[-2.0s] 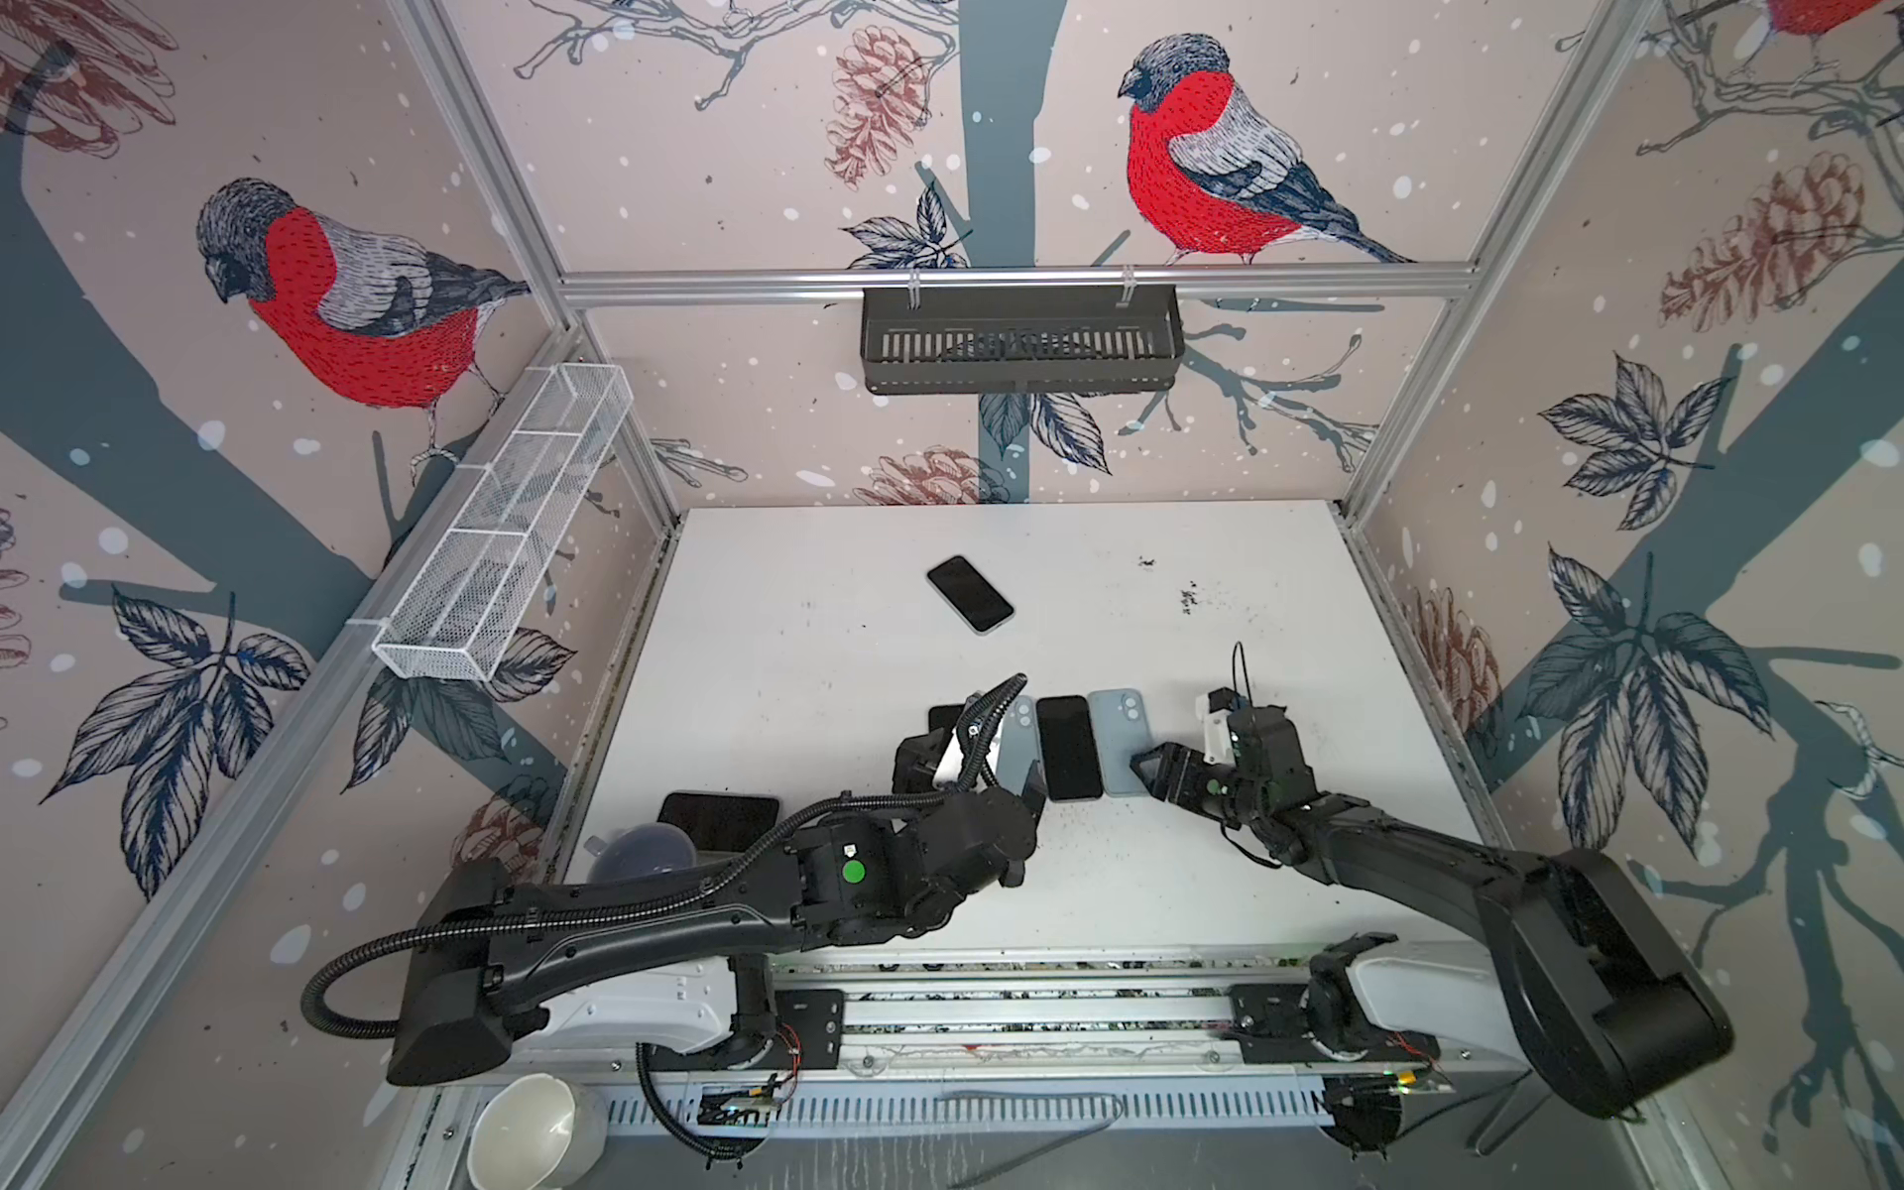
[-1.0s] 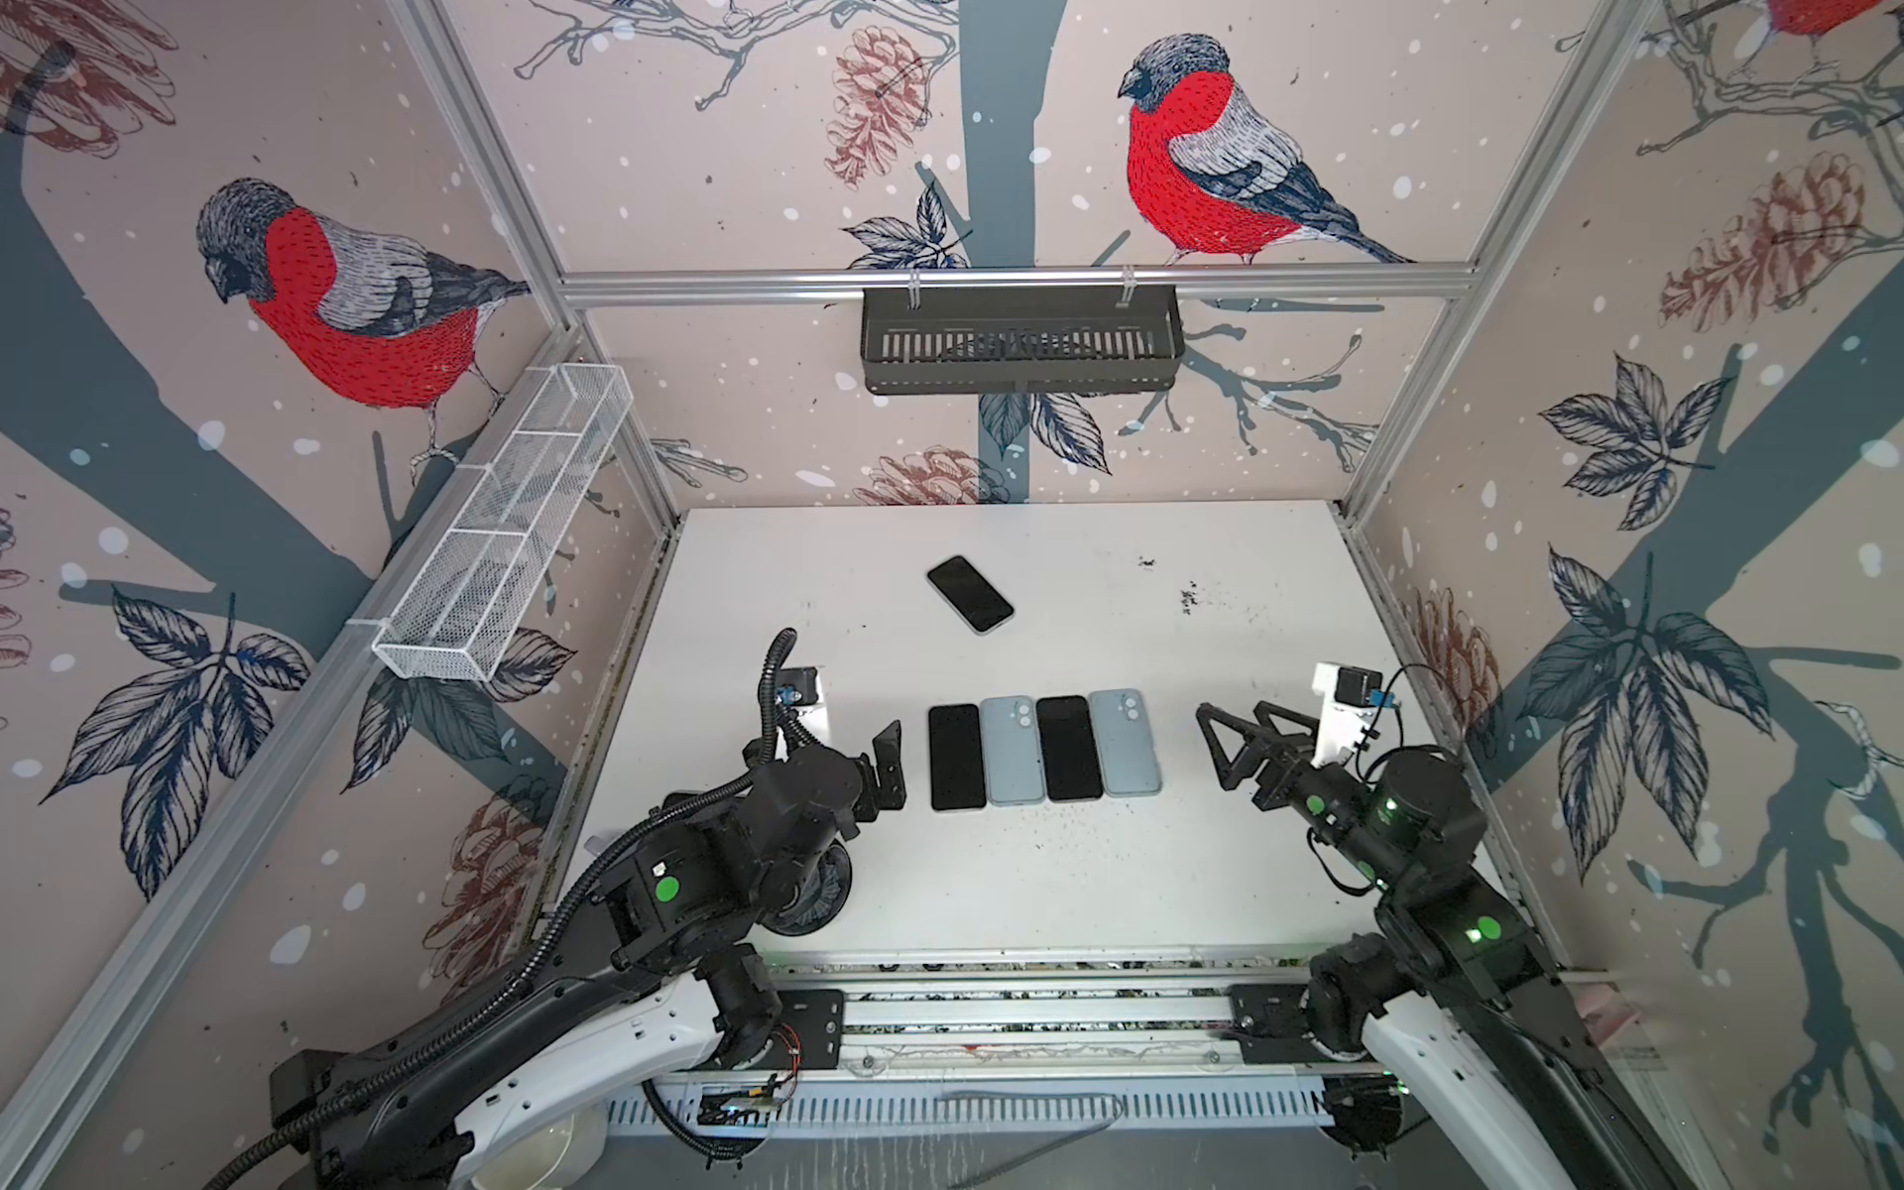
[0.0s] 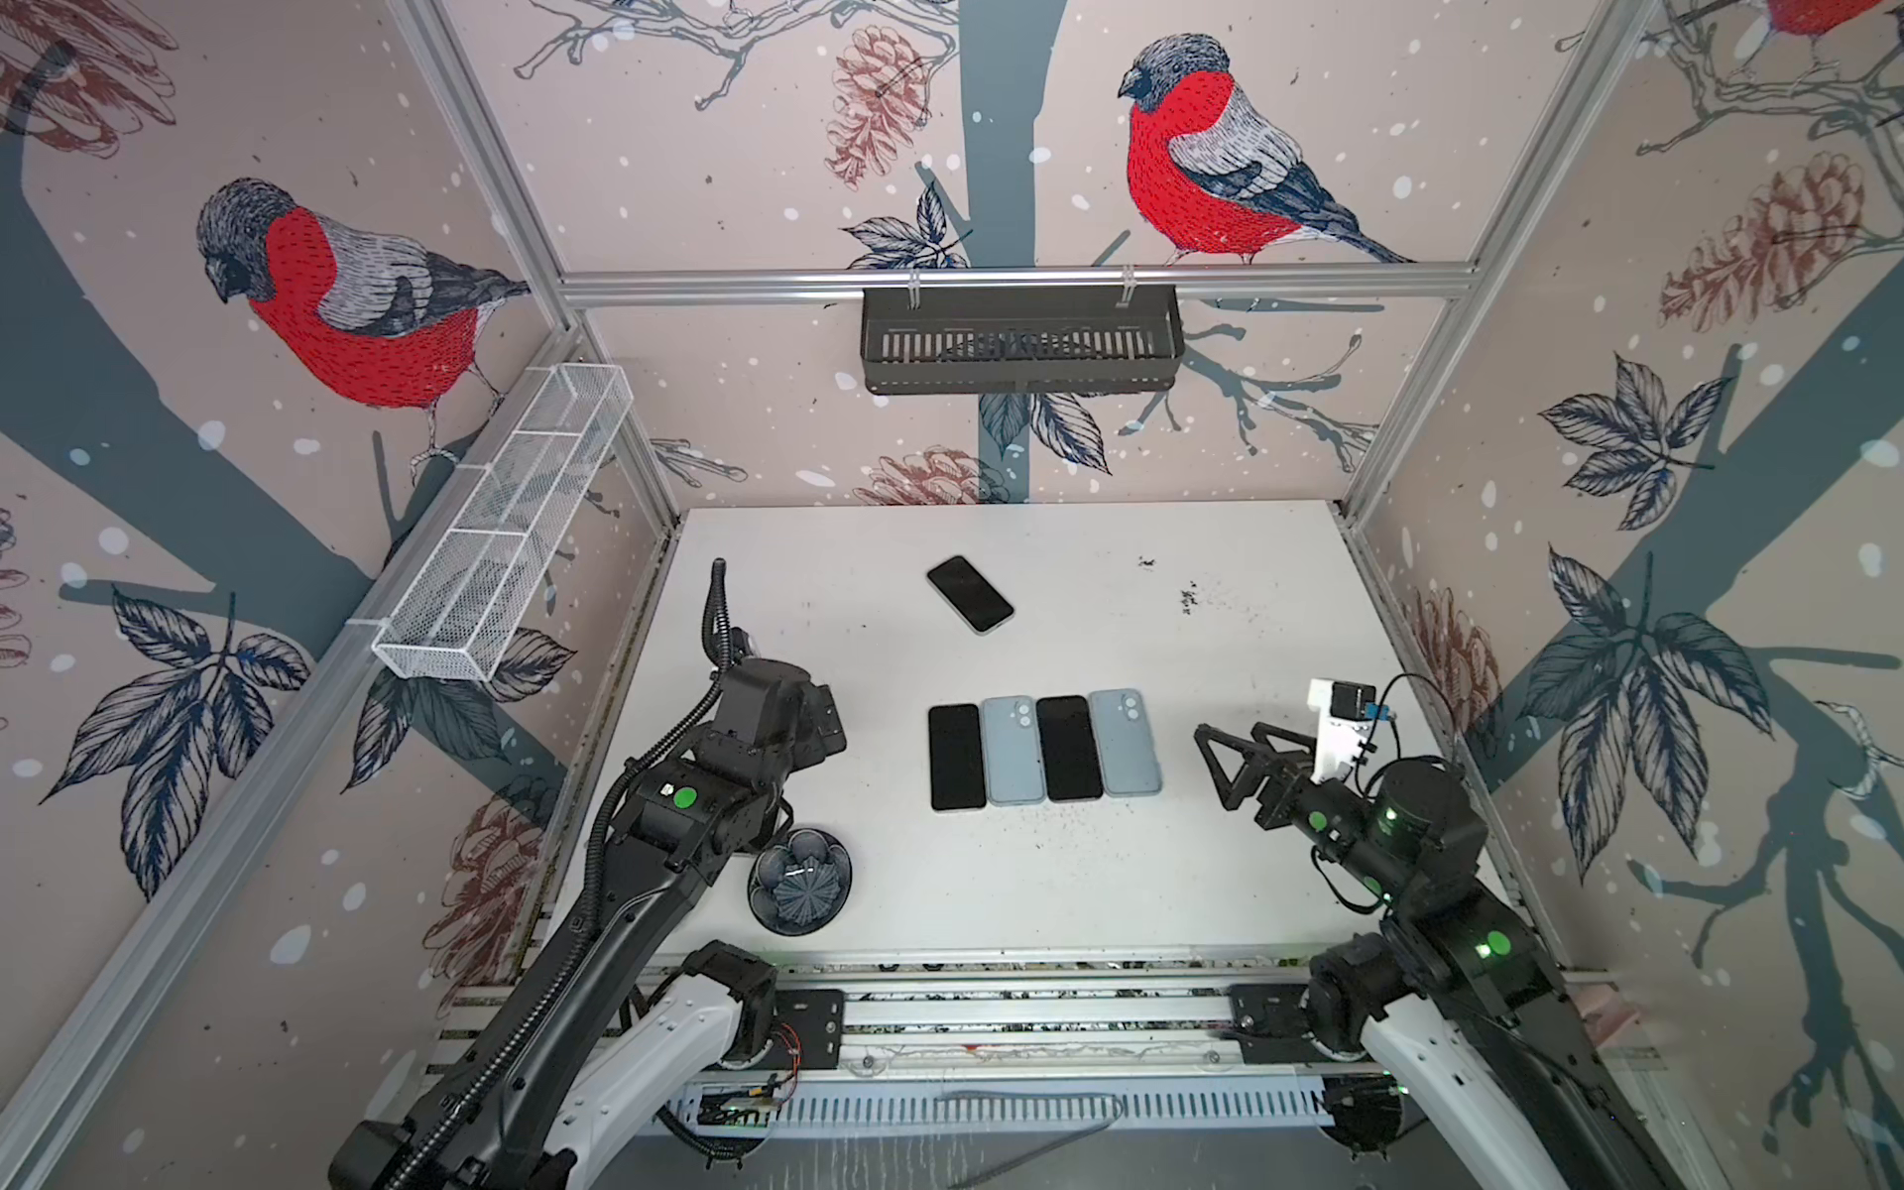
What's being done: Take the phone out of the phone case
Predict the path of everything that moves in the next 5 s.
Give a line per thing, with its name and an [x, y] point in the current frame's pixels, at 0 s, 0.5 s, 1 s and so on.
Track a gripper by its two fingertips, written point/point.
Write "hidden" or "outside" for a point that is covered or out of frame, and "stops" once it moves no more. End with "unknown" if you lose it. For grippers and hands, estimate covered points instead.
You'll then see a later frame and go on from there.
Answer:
black phone in pale case: [720, 821] [720, 821] [720, 821] [720, 821] [720, 821] hidden hidden [729, 773] [735, 747] [737, 737] [740, 732]
robot's left gripper: [737, 728]/[821, 702] [713, 768]/[788, 726] [698, 785]/[769, 739] [723, 822]/[781, 765] [731, 857]/[782, 793] [737, 860]/[785, 795] [735, 841]/[786, 781] [729, 800]/[780, 751] [727, 777]/[783, 731] [724, 769]/[774, 718] [721, 769]/[766, 716]
robot's right gripper: [1198, 736]/[1248, 732] [1184, 750]/[1229, 744] [1169, 745]/[1216, 741] [1154, 739]/[1203, 736] [1158, 739]/[1205, 737] [1160, 746]/[1207, 743] stops

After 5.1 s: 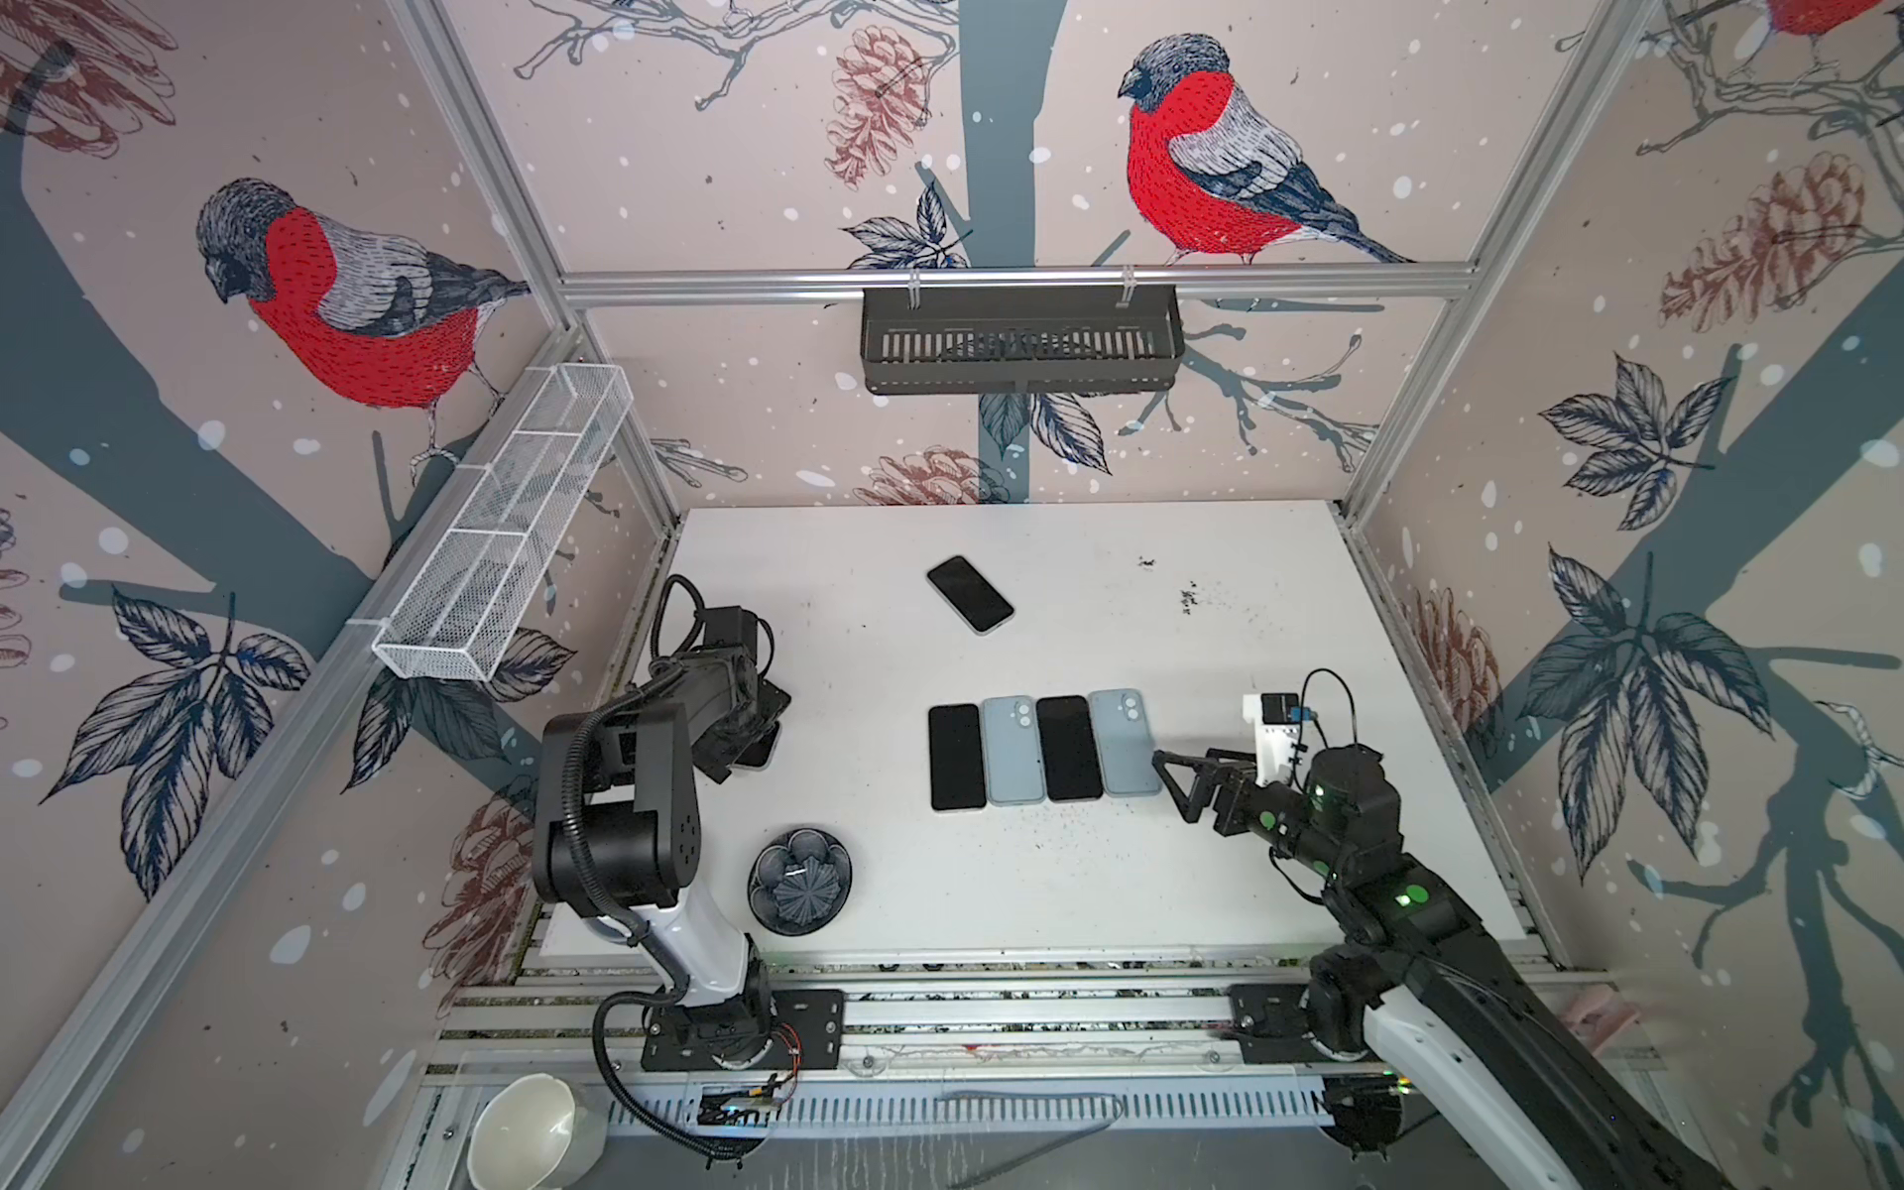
black phone in pale case: [741, 732] [741, 738] [762, 726] [794, 690] [872, 622] [945, 619] [967, 634] [995, 631] [1022, 628] [1050, 625] [1056, 649]
robot's left gripper: [721, 770]/[765, 719] [725, 771]/[762, 730] [748, 751]/[785, 710] [783, 714]/[820, 678] [851, 646]/[898, 624] [919, 639]/[972, 628] [937, 655]/[992, 646] [939, 658]/[994, 649] [920, 615]/[995, 621] [937, 586]/[989, 626] [967, 607]/[998, 661]
robot's right gripper: [1156, 758]/[1202, 754] [1155, 757]/[1202, 753] [1131, 735]/[1174, 729] [1077, 706]/[1117, 693] [1013, 706]/[1045, 687] [985, 690]/[1009, 674] [982, 673]/[992, 667] [981, 675]/[983, 674] [1043, 659]/[1046, 657] [1075, 664]/[1077, 660] [1085, 679]/[1085, 673]

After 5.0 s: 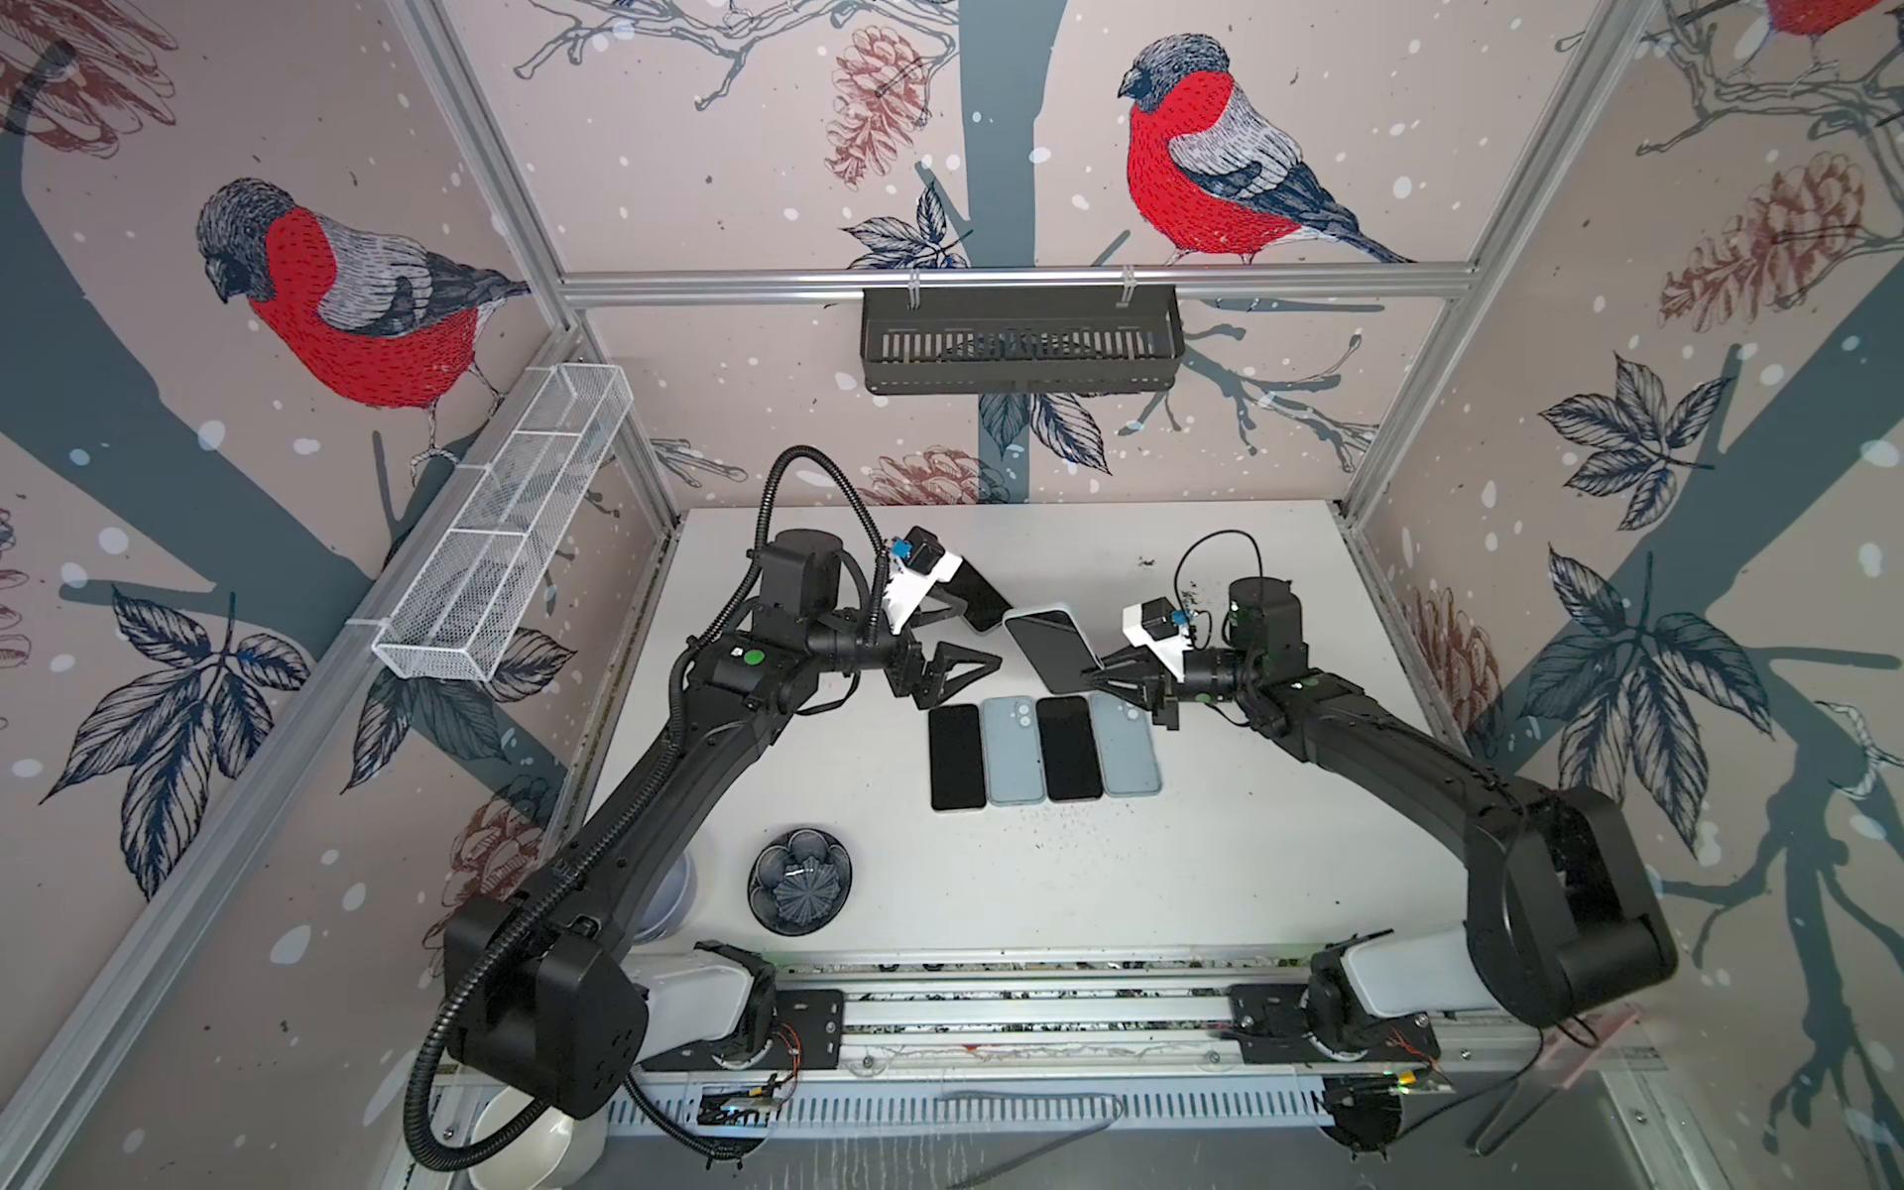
black phone in pale case: [1056, 649] [1050, 675] [1042, 686] [1039, 691] [1020, 641] [992, 595] [971, 589] [977, 636] [986, 657] stops
robot's left gripper: [967, 607]/[998, 661] [984, 626]/[1001, 672] [1000, 652]/[1008, 678] [1010, 670]/[1011, 675] [999, 649]/[1002, 654] [956, 573]/[960, 573] [927, 608]/[929, 606] [931, 662]/[931, 659] [951, 686]/[949, 683] [944, 687]/[942, 683] [937, 696]/[935, 693]
robot's right gripper: [1085, 679]/[1085, 673] [1083, 701]/[1082, 695] [1073, 709]/[1072, 703] [1070, 711]/[1069, 705] [1076, 712]/[1077, 679] [1138, 667]/[1180, 602] [1168, 647]/[1194, 629] [1107, 728]/[1115, 718] [1084, 716]/[1087, 709] [1068, 704]/[1068, 700] [1049, 697]/[1048, 694]

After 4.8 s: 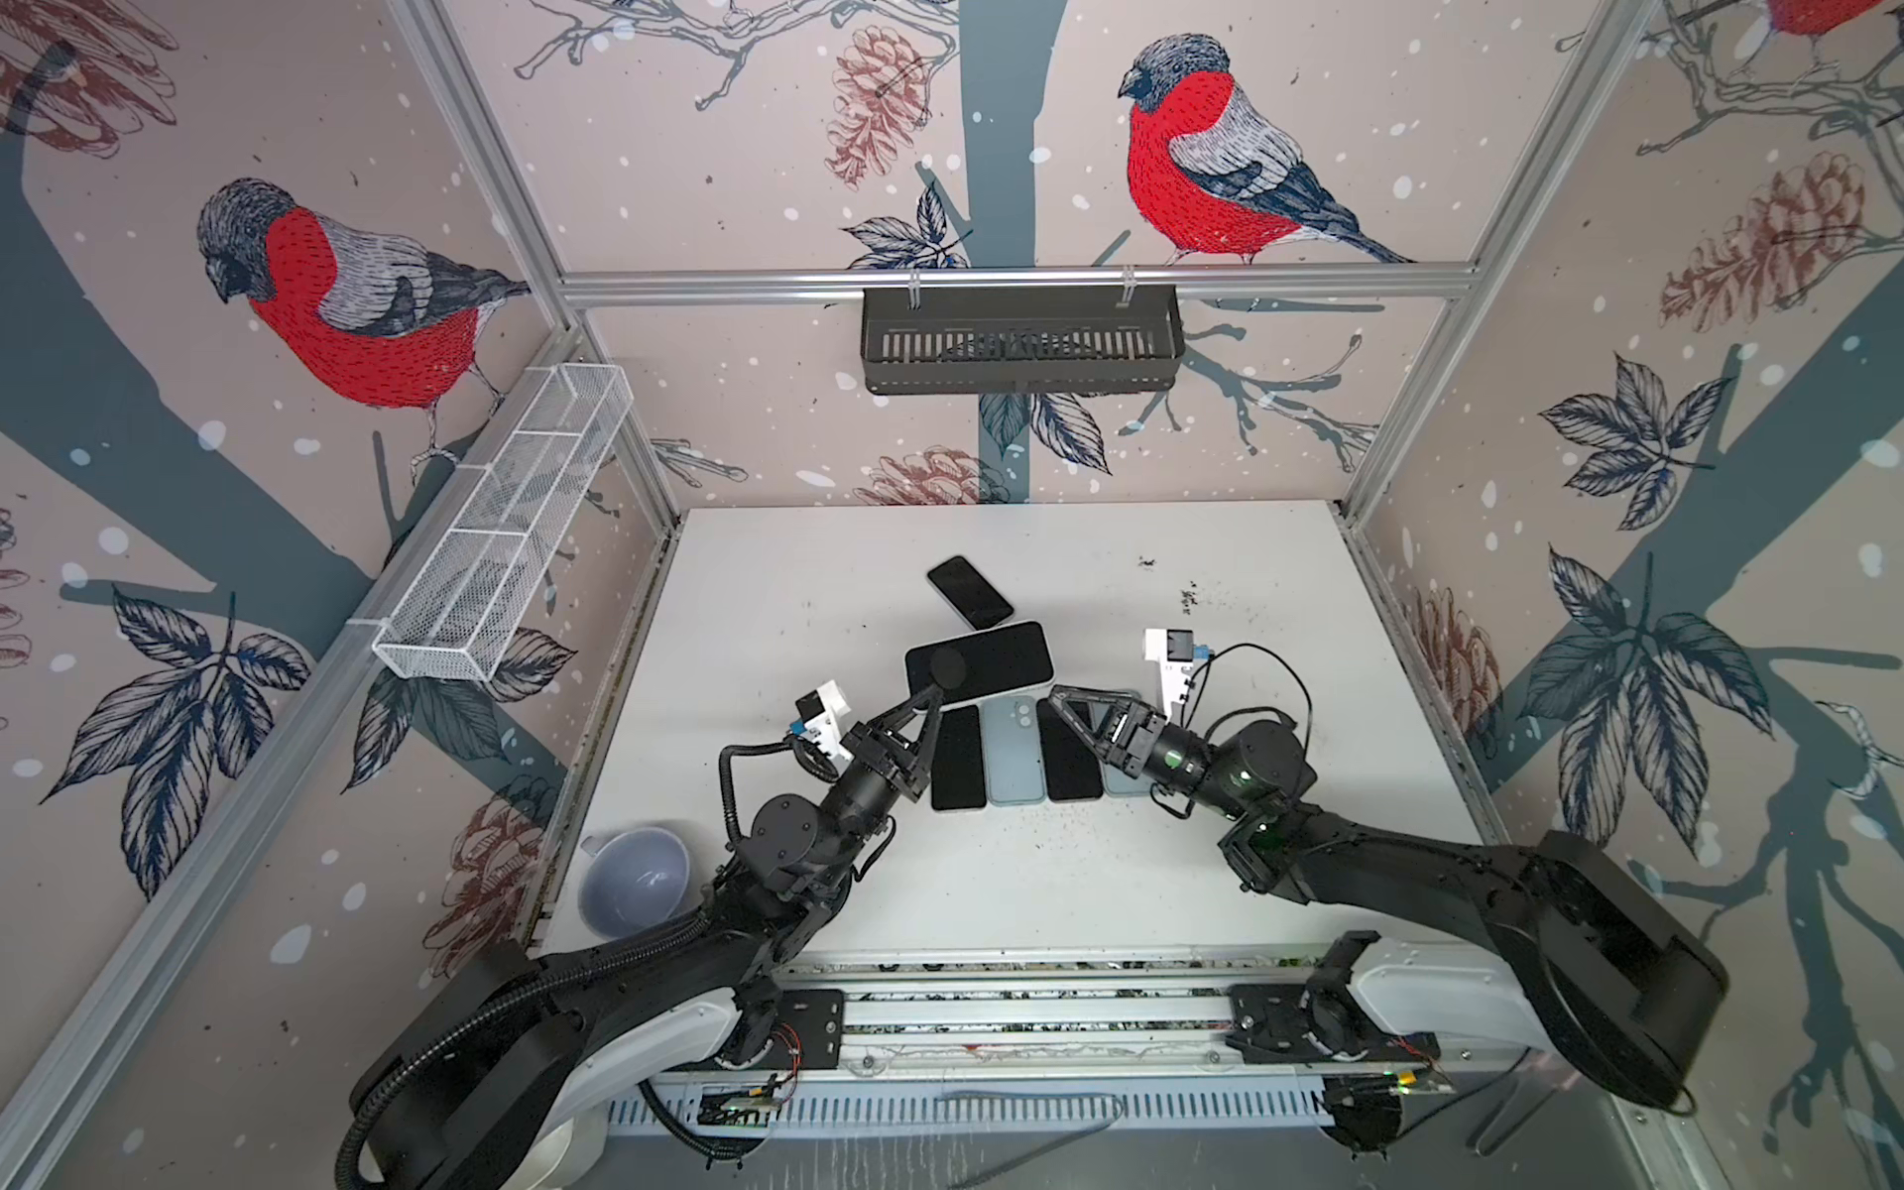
robot's right gripper: [1055, 699]/[1053, 694] [1040, 695]/[1039, 693] [1037, 690]/[1035, 687] [1036, 706]/[1036, 706] [1019, 744]/[1019, 742] [1055, 760]/[1066, 720] [1047, 740]/[1049, 715] [1049, 730]/[1048, 728] [1048, 763]/[1048, 756] [1058, 784]/[1056, 754] [1055, 758]/[1052, 736]

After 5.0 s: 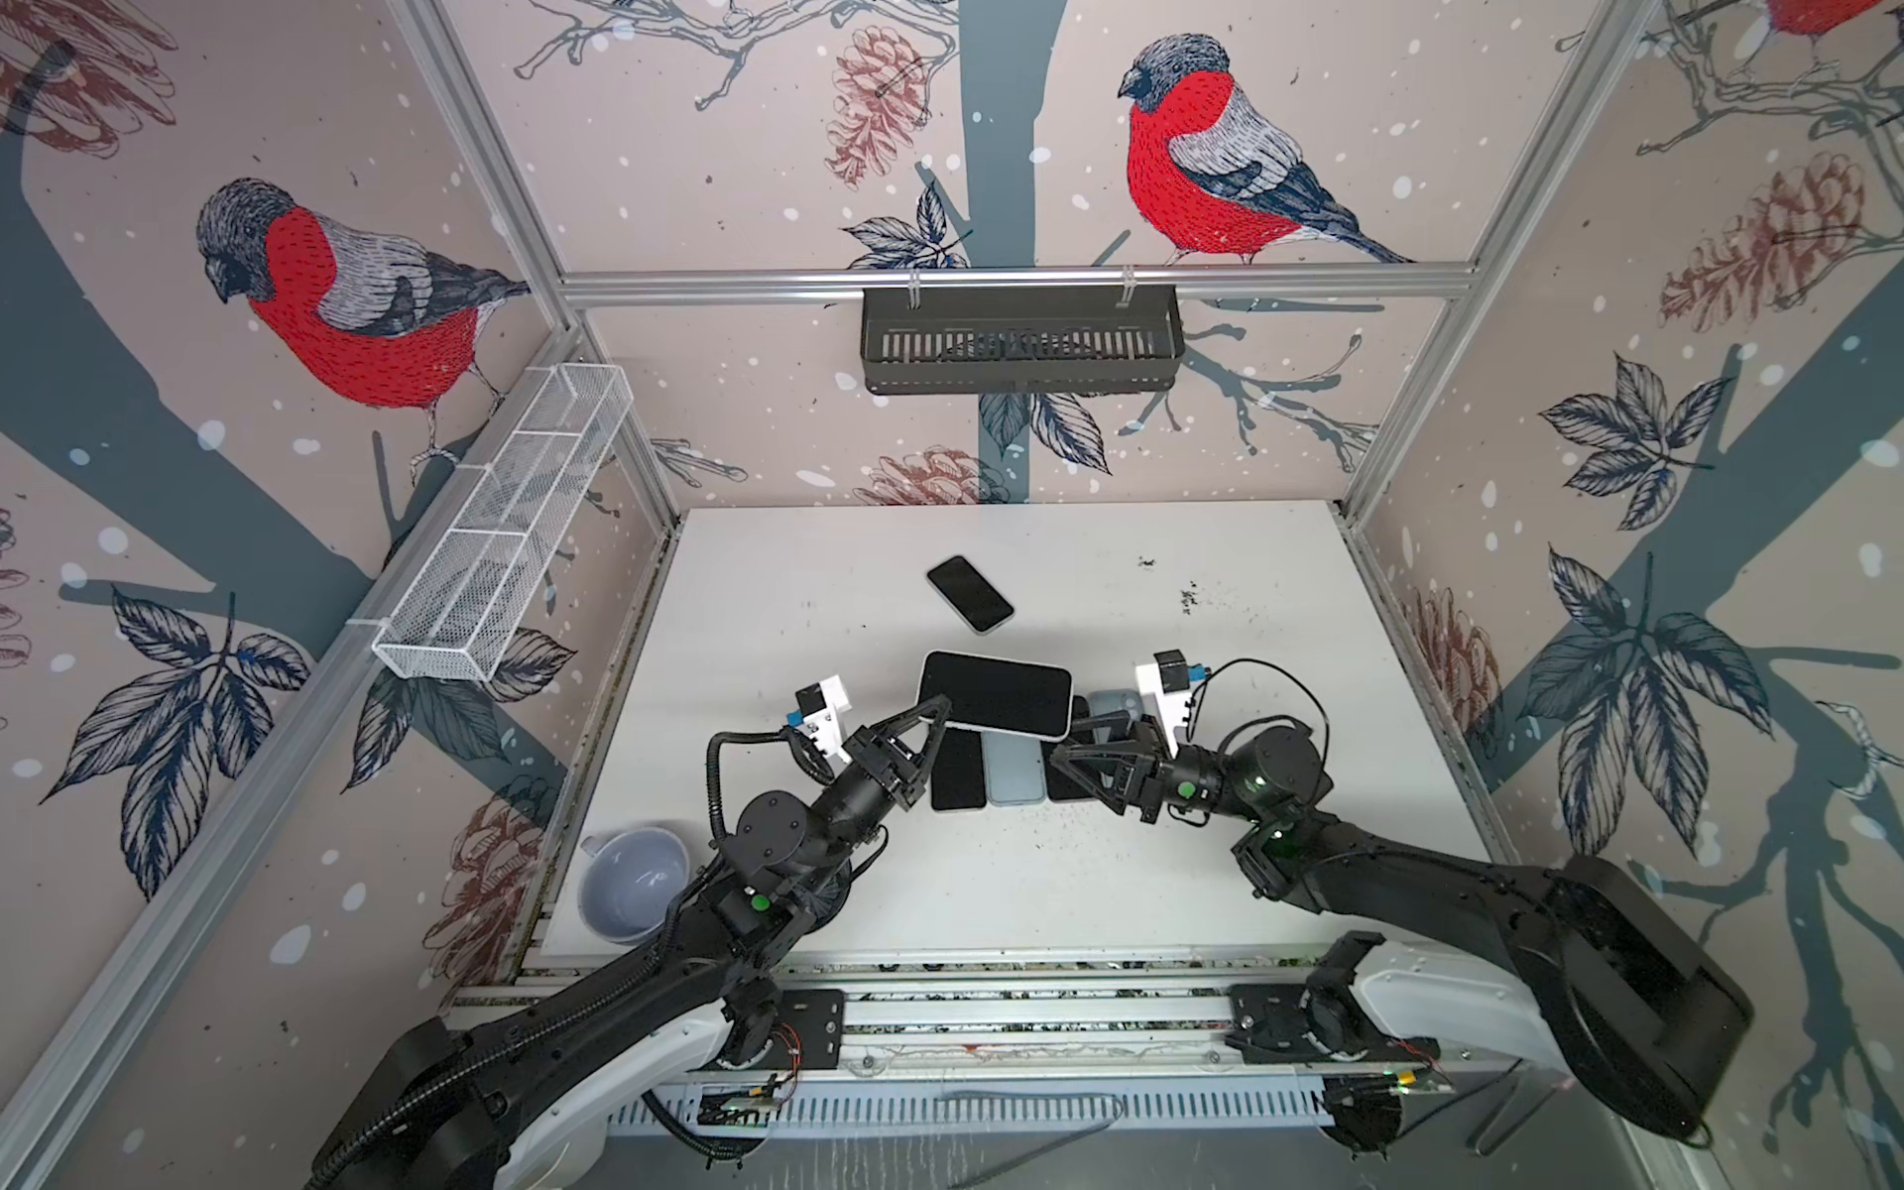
robot's right gripper: [1056, 759]/[1052, 736] [1055, 746]/[1052, 732] [1054, 740]/[1052, 736] [1057, 775]/[1057, 774] [1074, 778]/[1073, 742] [1068, 755]/[1064, 736] [1067, 745]/[1064, 737] [1071, 761]/[1070, 758] [1059, 768]/[1059, 767] [1080, 796]/[1075, 755] [1077, 767]/[1070, 740]

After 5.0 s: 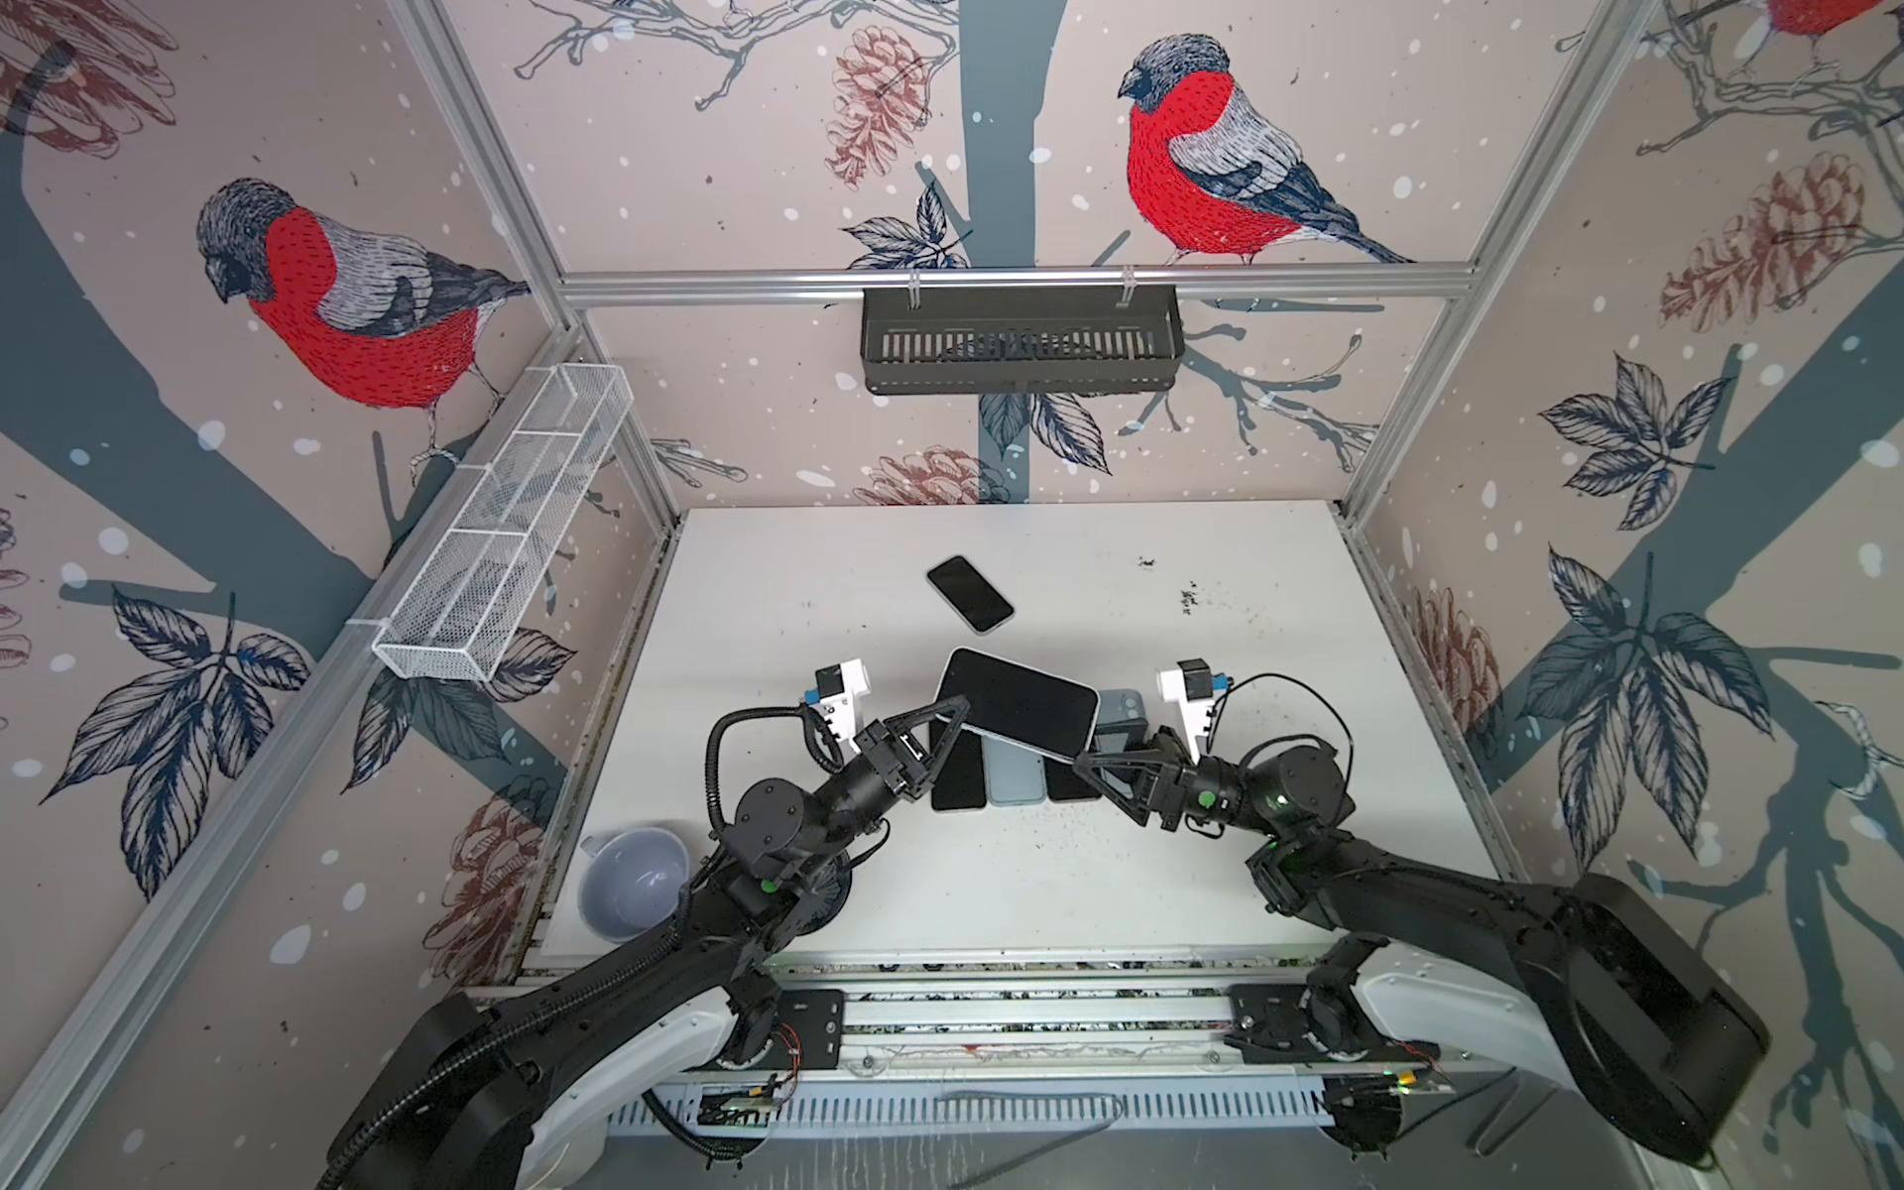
black phone in pale case: [1017, 702] [1012, 697] [1004, 687] [998, 668] [989, 683] [991, 709] [1003, 735] [1007, 741] [1009, 741] [1011, 744] [1025, 747]
robot's left gripper: [965, 702]/[965, 700] [962, 701]/[961, 699] [956, 695]/[956, 693] [949, 671]/[949, 670] [956, 649]/[962, 652] [961, 684]/[965, 691] [985, 712]/[989, 720] [988, 718]/[992, 726] [989, 716]/[992, 724] [990, 717]/[993, 725] [1009, 712]/[1011, 719]
robot's right gripper: [1077, 767]/[1070, 740] [1076, 763]/[1070, 739] [1061, 745]/[1058, 726] [1086, 714]/[1098, 695] [1104, 711]/[1132, 670] [1072, 755]/[1082, 703] [1054, 775]/[1055, 729] [1044, 783]/[1041, 746] [1037, 779]/[1035, 757] [1037, 777]/[1036, 771] [1048, 788]/[1047, 781]

